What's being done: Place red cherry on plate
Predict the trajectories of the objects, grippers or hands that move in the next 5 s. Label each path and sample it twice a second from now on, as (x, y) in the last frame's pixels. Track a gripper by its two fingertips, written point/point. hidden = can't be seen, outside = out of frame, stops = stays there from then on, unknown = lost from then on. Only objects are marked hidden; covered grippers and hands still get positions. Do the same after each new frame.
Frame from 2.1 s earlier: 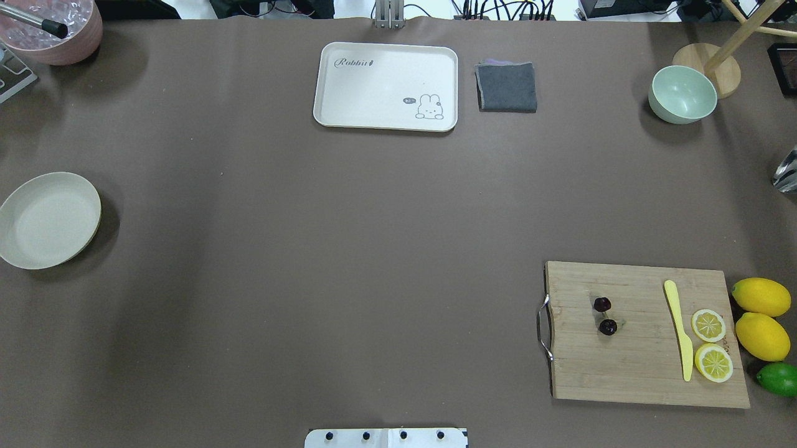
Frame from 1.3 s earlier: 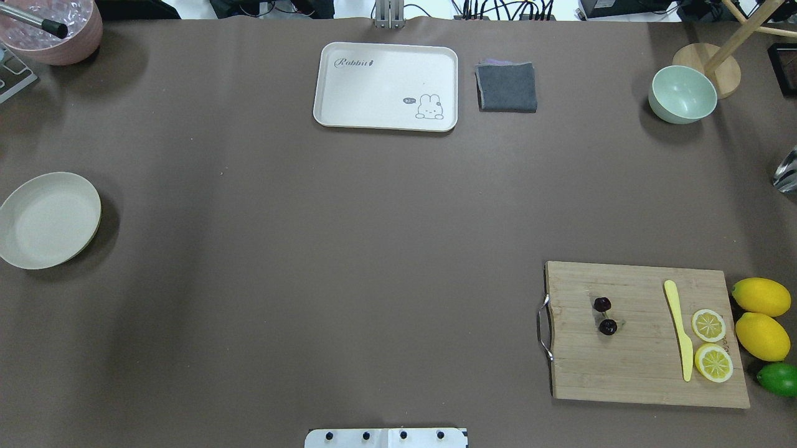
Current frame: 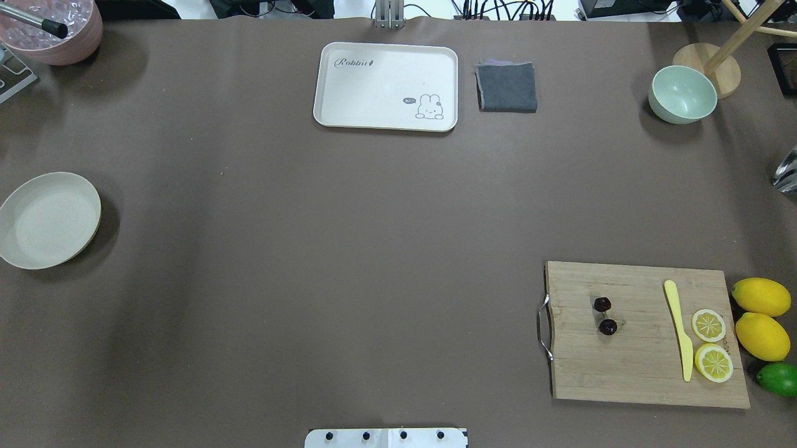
robot's left gripper: outside outside outside outside outside outside outside outside outside/(17, 223) outside/(20, 229) outside/(18, 230)

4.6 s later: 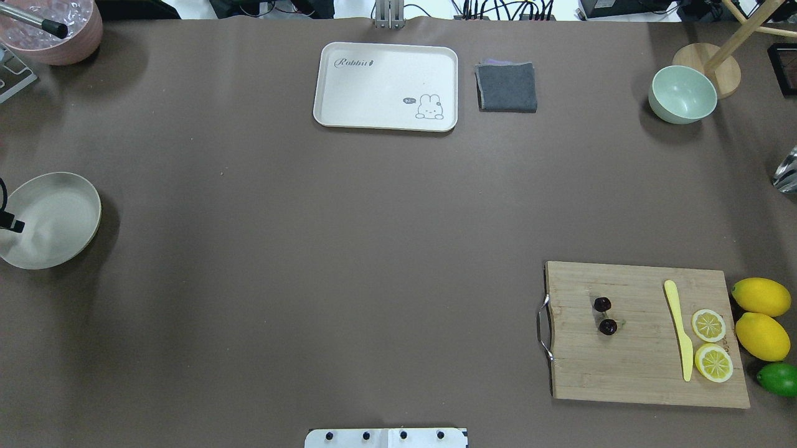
round cream plate: (49, 220) (51, 226) (55, 228) (48, 195) (113, 146) (229, 122) (298, 159) (352, 199) (389, 229) stops
robot's left gripper: outside/(19, 230) (0, 227)/(17, 229) (10, 221)/(14, 222) outside (33, 136)/(35, 136) (183, 131)/(185, 130) (289, 163)/(292, 162) (347, 222)/(349, 222) (338, 242)/(340, 241) (300, 212)/(339, 201) (271, 172)/(318, 170)
robot's right gripper: outside outside outside outside outside outside outside (796, 132)/outside (736, 178)/(785, 185) (659, 230)/(708, 238) (606, 280)/(655, 286)

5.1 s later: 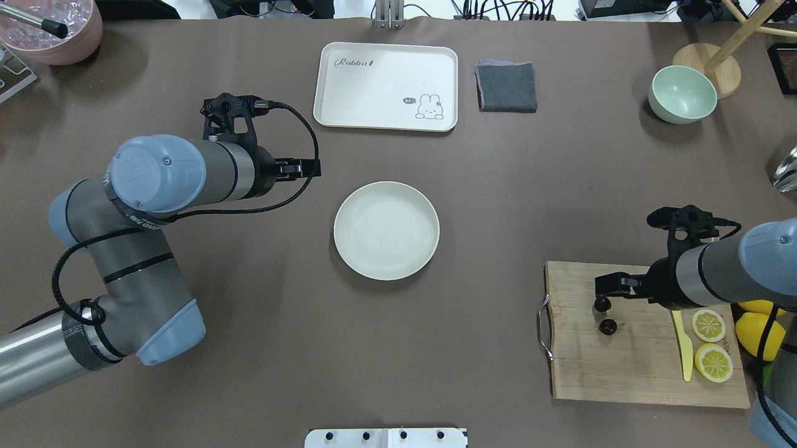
pair of dark red cherries: (605, 316) (605, 316) (605, 316) (602, 315) (578, 303) (504, 262) (430, 221) (396, 219) (388, 225) (381, 230) (381, 230)
robot's left gripper: (268, 171)/(314, 169) (260, 174)/(306, 172) (253, 176)/(300, 174) (250, 175)/(296, 173) (247, 171)/(294, 169) (232, 164)/(279, 161) (201, 146)/(248, 142) (181, 142)/(228, 136) (166, 153)/(212, 147) (72, 153)/(121, 151) outside
robot's right gripper: (600, 290)/(648, 295) (593, 304)/(641, 307) (593, 303)/(639, 306) (585, 306)/(607, 307) (579, 292)/(591, 293) (502, 247)/(514, 248) (418, 201)/(429, 202) (387, 217)/(398, 217) (365, 207)/(392, 210) (439, 143)/(490, 147) (674, 120)/(728, 114)

